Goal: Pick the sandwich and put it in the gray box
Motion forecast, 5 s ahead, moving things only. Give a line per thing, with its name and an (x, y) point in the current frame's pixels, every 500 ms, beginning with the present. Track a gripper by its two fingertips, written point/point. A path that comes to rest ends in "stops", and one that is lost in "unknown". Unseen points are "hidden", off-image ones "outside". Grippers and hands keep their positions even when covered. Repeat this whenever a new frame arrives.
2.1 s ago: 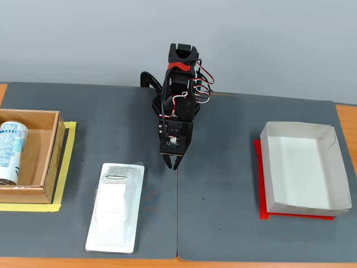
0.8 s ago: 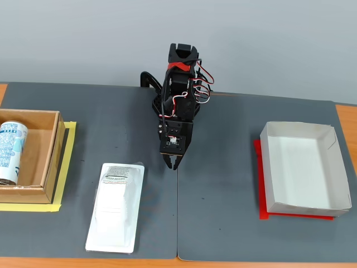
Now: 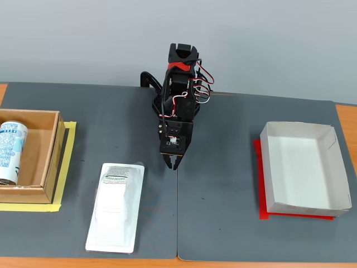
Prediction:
gripper: (173, 169)/(173, 169) (173, 169)/(173, 169) (173, 169)/(173, 169) (187, 157)/(187, 157) (180, 154)/(178, 154) (154, 155)/(129, 150) (143, 170)/(104, 166) (140, 183)/(101, 182) (141, 188)/(104, 189) (143, 194)/(106, 197) (142, 199)/(106, 203)

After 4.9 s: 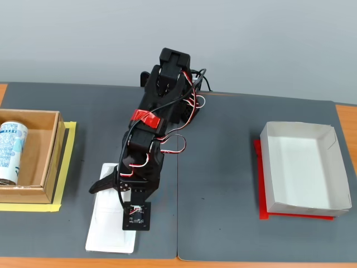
white packaged sandwich: (115, 208) (117, 207) (117, 207) (130, 208) (176, 204) (233, 181) (279, 151) (304, 146) (318, 151) (322, 153) (295, 169)
gripper: (142, 199)/(106, 203) (140, 200)/(116, 202) (141, 199)/(126, 200) (149, 199)/(135, 201) (177, 191)/(163, 195) (247, 163)/(238, 170) (288, 130)/(281, 139) (310, 121)/(299, 131) (322, 129)/(311, 138) (324, 129)/(312, 139) (324, 129)/(308, 142)

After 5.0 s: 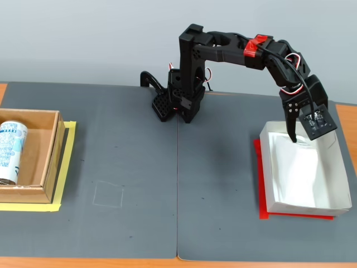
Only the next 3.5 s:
gripper: (324, 129)/(308, 142) (292, 138)/(277, 147) (237, 148)/(235, 149) (203, 151)/(203, 151) (186, 157)/(186, 157) (182, 165)/(182, 165) (182, 168)/(182, 168) (182, 169)/(182, 169)

